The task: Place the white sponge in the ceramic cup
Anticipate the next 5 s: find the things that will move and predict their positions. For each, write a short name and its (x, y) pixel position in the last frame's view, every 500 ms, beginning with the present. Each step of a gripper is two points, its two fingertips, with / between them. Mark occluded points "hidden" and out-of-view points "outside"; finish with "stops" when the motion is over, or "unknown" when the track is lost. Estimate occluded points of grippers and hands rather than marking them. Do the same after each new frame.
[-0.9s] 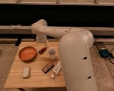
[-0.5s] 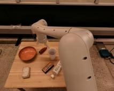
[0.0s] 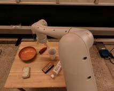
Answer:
robot's right gripper: (49, 49)/(37, 47) (49, 49)/(37, 47) (49, 49)/(37, 47) (49, 49)/(37, 47) (48, 50)/(36, 48) (40, 57)/(26, 57) (32, 63)/(19, 67) (32, 66)/(19, 71) (32, 67)/(19, 72) (31, 68)/(21, 72) (27, 70)/(25, 71)

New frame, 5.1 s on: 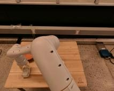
white sponge: (26, 72) (26, 66) (32, 54) (41, 47) (49, 44) (52, 47) (52, 51) (52, 51) (51, 52) stops
robot's right gripper: (27, 70)/(26, 70) (27, 64)/(26, 64) (33, 52)/(32, 52) (42, 42)/(41, 42) (52, 40)/(51, 39) (54, 44)/(53, 44) (53, 47)/(53, 47) (53, 47)/(53, 47) (54, 49)/(49, 48) (56, 51)/(46, 48) (56, 50)/(46, 47)

